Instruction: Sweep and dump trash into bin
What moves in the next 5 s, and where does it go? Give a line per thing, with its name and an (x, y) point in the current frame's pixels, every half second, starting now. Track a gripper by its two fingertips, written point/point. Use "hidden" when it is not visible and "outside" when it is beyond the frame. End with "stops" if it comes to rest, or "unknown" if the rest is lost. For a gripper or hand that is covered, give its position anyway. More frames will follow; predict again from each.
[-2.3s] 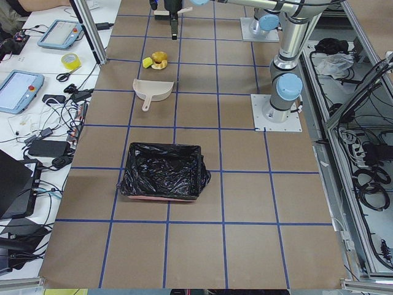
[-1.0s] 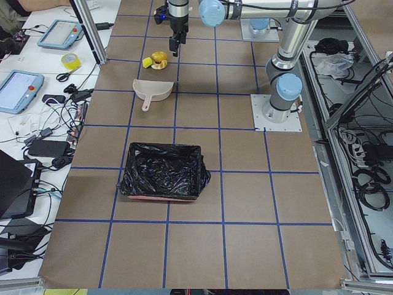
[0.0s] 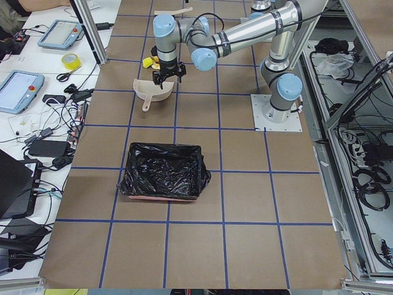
beige brush with black bristles: (170, 14) (170, 14) (169, 14) (169, 13) (169, 13) (168, 12) (168, 14) (166, 23) (166, 31) (165, 38) (164, 45)
robot's left gripper: (161, 89)/(178, 83) (152, 95)/(170, 94) (141, 97)/(159, 99) (137, 102)/(153, 103) (138, 104)/(154, 104) (140, 105)/(155, 105) (142, 106)/(154, 106) (143, 106)/(153, 106) stops
robot's right gripper: (187, 4)/outside (186, 11)/(185, 4) (187, 13)/(187, 6) (187, 14)/(187, 8) (188, 15)/(189, 10) (190, 14)/(190, 12) (188, 12)/(188, 10) (186, 20)/(186, 18) (188, 32)/(188, 30) (187, 40)/(187, 37) (187, 45)/(187, 43)

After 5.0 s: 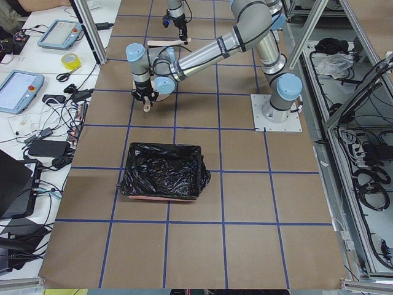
beige dustpan: (153, 92) (154, 91) (154, 90) (155, 89) (155, 89) (155, 89) (155, 89) (156, 90) (156, 94) (156, 101) (157, 113)
beige brush with black bristles: (165, 44) (163, 48) hidden hidden hidden hidden hidden (166, 52) (166, 42) (165, 24) (164, 12)
yellow and green sponge: hidden hidden hidden hidden hidden hidden hidden (152, 82) (152, 86) (152, 91) (154, 101)
golden oval bun: hidden hidden hidden hidden (163, 84) (164, 85) (164, 86) (164, 87) (165, 91) (166, 97) (168, 109)
pale yellow croissant: hidden hidden hidden hidden (157, 88) (157, 89) (157, 89) (157, 90) (157, 93) (157, 99) (157, 111)
robot's left gripper: (146, 106)/(152, 106) (146, 105)/(152, 105) (146, 104)/(152, 104) (146, 103)/(152, 103) (146, 103)/(151, 103) (146, 102)/(151, 103) (146, 102)/(151, 102) (145, 103)/(151, 103) (142, 104)/(148, 105) (142, 114)/(148, 116) (144, 130)/(151, 132)
robot's right gripper: (187, 45)/(187, 42) (183, 48)/(183, 45) (181, 55)/(181, 52) (179, 65)/(179, 62) (182, 75)/(182, 72) (183, 80)/(184, 77) (189, 74)/(190, 71) (193, 64)/(194, 61) (185, 40)/(186, 37) (184, 20)/(185, 17) (185, 9)/(185, 7)

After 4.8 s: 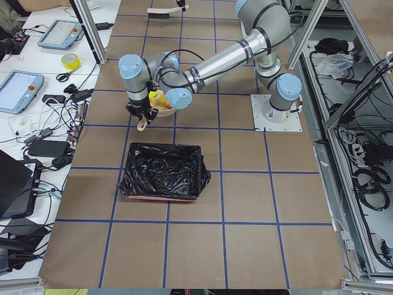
beige dustpan: (156, 106) (159, 127) (163, 147) (160, 159) (155, 167) (150, 176) (148, 177) (147, 175) (147, 172) (147, 166) (148, 147)
yellow and green sponge: (152, 95) (158, 113) (163, 130) (161, 141) (157, 150) (154, 159) (155, 161) (159, 159) (161, 159) (161, 159) hidden
golden oval bun: (166, 101) (172, 125) (178, 148) (176, 159) (173, 166) (169, 174) (174, 174) (181, 172) (186, 171) stops
pale yellow croissant: (157, 103) (159, 126) (160, 149) (157, 161) (151, 168) (146, 176) (153, 176) (165, 173) (173, 171) stops
robot's left gripper: (143, 124)/(150, 126) (147, 145)/(155, 147) (142, 169)/(149, 173) (129, 185)/(135, 190) (120, 187)/(126, 193) (115, 184)/(120, 190) (113, 181)/(118, 187) (111, 176)/(115, 182) (114, 173)/(119, 179) (115, 170)/(119, 176) (116, 160)/(122, 165)
robot's right gripper: (185, 11)/(185, 9) (185, 9)/(185, 7) (186, 11)/(186, 9) (186, 13)/(186, 10) (185, 14)/(185, 11) (185, 9)/(185, 2) outside outside (190, 1)/outside outside outside

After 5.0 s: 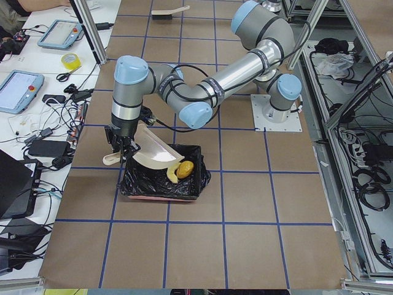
beige dustpan: (148, 149) (146, 116) (145, 100) (145, 87) (144, 74) (149, 78) (155, 84) (155, 86) (155, 88) stops
robot's left gripper: (116, 161)/(122, 166) (117, 129)/(124, 134) (120, 92)/(127, 94) (127, 78)/(134, 79) (131, 85)/(138, 85) (139, 97)/(145, 98) (143, 99)/(149, 99) (144, 99)/(150, 100) (144, 102)/(150, 102) stops

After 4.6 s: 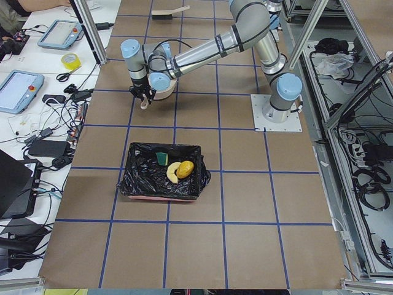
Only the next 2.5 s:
robot's left gripper: (144, 103)/(150, 104) (144, 103)/(151, 104) (137, 98)/(154, 99) (138, 83)/(156, 82) (147, 65)/(164, 60) (167, 55)/(180, 45)

